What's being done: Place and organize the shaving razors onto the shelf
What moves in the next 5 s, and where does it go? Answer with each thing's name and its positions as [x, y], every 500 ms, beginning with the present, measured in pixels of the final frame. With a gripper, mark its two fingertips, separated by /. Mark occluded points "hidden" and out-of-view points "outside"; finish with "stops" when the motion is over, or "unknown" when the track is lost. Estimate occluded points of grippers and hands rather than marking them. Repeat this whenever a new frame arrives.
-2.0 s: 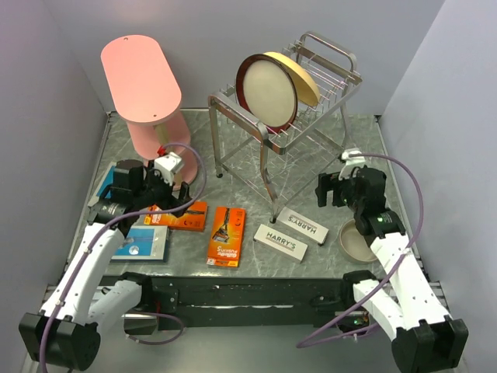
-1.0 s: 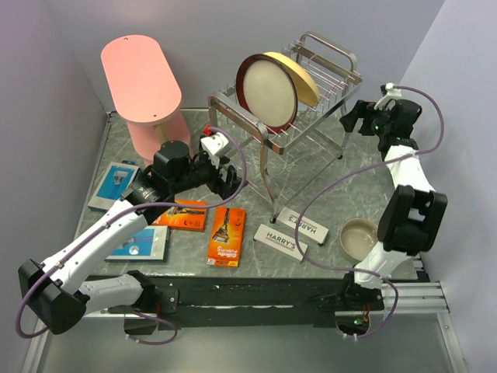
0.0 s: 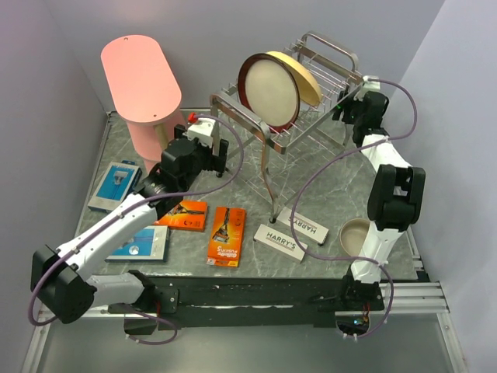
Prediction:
metal dish rack: [285, 122] [309, 122] [327, 122] [338, 119] [343, 116] [343, 116] [343, 116] [343, 116] [344, 115] [347, 103] [346, 102]
red-rimmed plate: [269, 92] [290, 88] [304, 87] [313, 79] [317, 74] [316, 73] [316, 73] [316, 73] [316, 71] [316, 51] [315, 49]
yellow plate: [294, 79] [319, 80] [335, 82] [344, 78] [348, 74] [347, 73] [347, 74] [347, 74] [347, 72] [348, 57] [346, 55]
robot's left gripper: [197, 139]/[225, 148] [206, 142]/[231, 150] [233, 122]/[255, 129] [253, 102]/[273, 109] [260, 87]/[279, 98] [253, 105]/[270, 120] [225, 104]/[242, 116] [277, 163]/[277, 163] [292, 157]/[292, 157] [279, 137]/[279, 138] [250, 145]/[255, 156]
robot's right gripper: [336, 109]/[356, 110] [363, 120]/[383, 124] [384, 131]/[404, 138] [393, 138]/[413, 146] [395, 140]/[416, 148] [391, 146]/[414, 155] [387, 142]/[410, 152] [382, 150]/[405, 160] [380, 151]/[403, 162] [377, 151]/[400, 161] [346, 151]/[372, 153]

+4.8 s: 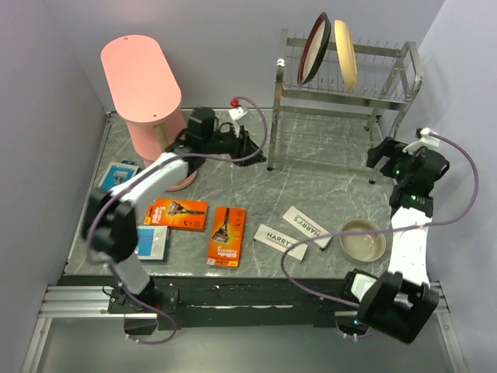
pink three-tier shelf: [150, 111] [150, 111] [151, 111] [152, 111] [153, 111] [161, 112] [166, 112] [170, 114] [175, 113] [181, 116] [183, 117]
robot's left gripper: [262, 153]/[266, 159] [164, 82]/[193, 93] [64, 102]/[92, 85] [47, 120]/[73, 99] [79, 115]/[103, 104] [111, 104]/[127, 100] [123, 91]/[136, 91] [115, 99]/[133, 100] [123, 97]/[130, 99] [129, 117]/[137, 119] [121, 124]/[145, 128]
robot's right gripper: [370, 150]/[394, 158] [263, 168]/[282, 155] [180, 153]/[196, 138] [146, 152]/[164, 137] [160, 141]/[167, 135] [199, 131]/[205, 125] [216, 123]/[222, 118] [222, 120]/[228, 115] [231, 115]/[238, 111] [253, 105]/[255, 104] [250, 113]/[266, 105]

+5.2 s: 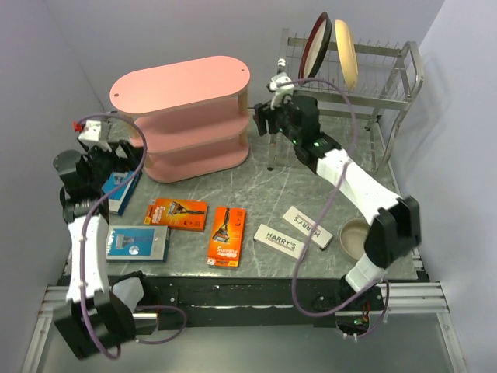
orange Gillette razor pack: [226, 236] [226, 236] [226, 236] [226, 236] [226, 236] [228, 236] [232, 231] [229, 225] [229, 215] [233, 195] [231, 193]
orange Gillette razor pack: [177, 214] [177, 214] [177, 214] [177, 214] [177, 214] [177, 214] [177, 214] [177, 212] [177, 210] [178, 205] [188, 198]
robot's left gripper: [120, 143]/[146, 147] [150, 184]/[171, 191] [201, 214]/[214, 219] [203, 235]/[219, 230] [208, 234]/[220, 228] [213, 244]/[222, 238] [218, 240]/[222, 236] [215, 235]/[219, 230] [203, 227]/[217, 213] [209, 222]/[220, 209] [222, 214]/[230, 202]
robot's right gripper: [254, 117]/[272, 107] [255, 179]/[271, 168] [247, 214]/[261, 206] [243, 224]/[257, 224] [241, 228]/[253, 228] [236, 253]/[246, 251] [243, 251]/[255, 253] [239, 247]/[245, 250] [248, 234]/[248, 234] [245, 216]/[245, 216] [243, 211]/[243, 211]

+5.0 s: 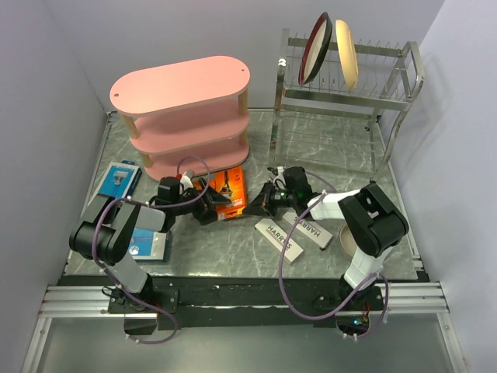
orange Gillette razor pack: [231, 193] [228, 189] [225, 186] [224, 176] [216, 171] [208, 166] stops
robot's left gripper: [222, 214]/[230, 201] [224, 205]/[226, 201] [220, 203]/[222, 199] [217, 182]/[219, 180] [214, 173]/[214, 172] [207, 184]/[212, 182] [199, 193]/[209, 188] [190, 183]/[190, 183] [186, 177]/[186, 177] [187, 179]/[187, 179] [187, 186]/[187, 186]
robot's right gripper: [243, 211]/[243, 211] [242, 206]/[242, 206] [238, 205]/[238, 205] [229, 190]/[229, 190] [225, 179]/[225, 179] [221, 185]/[221, 185] [232, 176]/[232, 176] [229, 183]/[238, 184] [220, 185]/[226, 189] [216, 182]/[218, 184] [216, 182]/[216, 182]

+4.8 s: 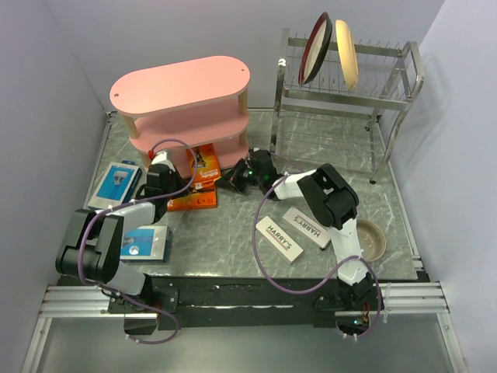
metal dish rack: [346, 102] [346, 102] [346, 102] [350, 99] [353, 97] stops
red-rimmed plate: [315, 49] [315, 49] [315, 49] [320, 45] [324, 43] stops
yellow plate: [346, 55] [346, 55] [346, 55] [351, 51] [355, 49] stops
orange Gillette razor pack: [205, 166] [208, 164] [213, 162] [219, 155] [223, 151] [226, 148] [227, 150] stops
robot's left gripper: [187, 184]/[187, 184] [188, 186]/[188, 186] [190, 187]/[190, 187] [191, 184]/[191, 184] [192, 185]/[192, 185] [192, 186]/[192, 186] [196, 186]/[196, 186] [214, 169]/[214, 169] [214, 165]/[214, 165] [219, 173]/[219, 173] [187, 193]/[206, 191]
robot's right gripper: [216, 183]/[216, 183] [218, 181]/[218, 181] [224, 179]/[224, 179] [230, 166]/[230, 166] [231, 168]/[231, 168] [234, 160]/[238, 165] [236, 162]/[242, 168] [230, 169]/[236, 172] [235, 166]/[240, 168] [243, 162]/[249, 164] [231, 193]/[239, 195]

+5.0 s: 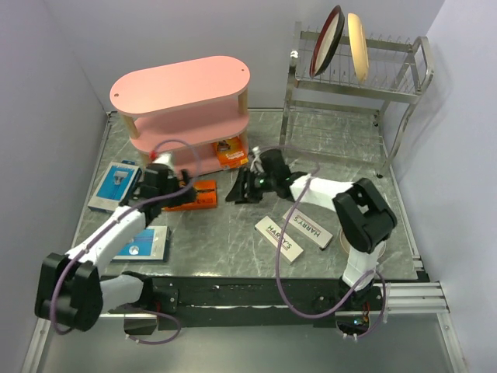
orange Gillette razor pack: [188, 196] [188, 196] [189, 195] [194, 194] [197, 196] [201, 198] [204, 201] [201, 202] [178, 190] [178, 184] [182, 182]
robot's left gripper: [176, 197]/[196, 193] [151, 209]/[162, 200] [158, 204]/[162, 199] [170, 207]/[170, 207] [181, 214]/[181, 214] [184, 210]/[184, 210] [185, 212]/[185, 211] [172, 191]/[185, 176] [143, 215]/[157, 199] [153, 214]/[166, 198] [169, 206]/[173, 197]
robot's right gripper: [226, 199]/[235, 202] [214, 207]/[224, 210] [216, 208]/[226, 211] [220, 215]/[232, 222] [200, 212]/[211, 222] [192, 212]/[204, 222] [195, 209]/[201, 214] [206, 222]/[211, 224] [179, 207]/[183, 208] [182, 198]/[185, 200] [185, 201]/[187, 203]

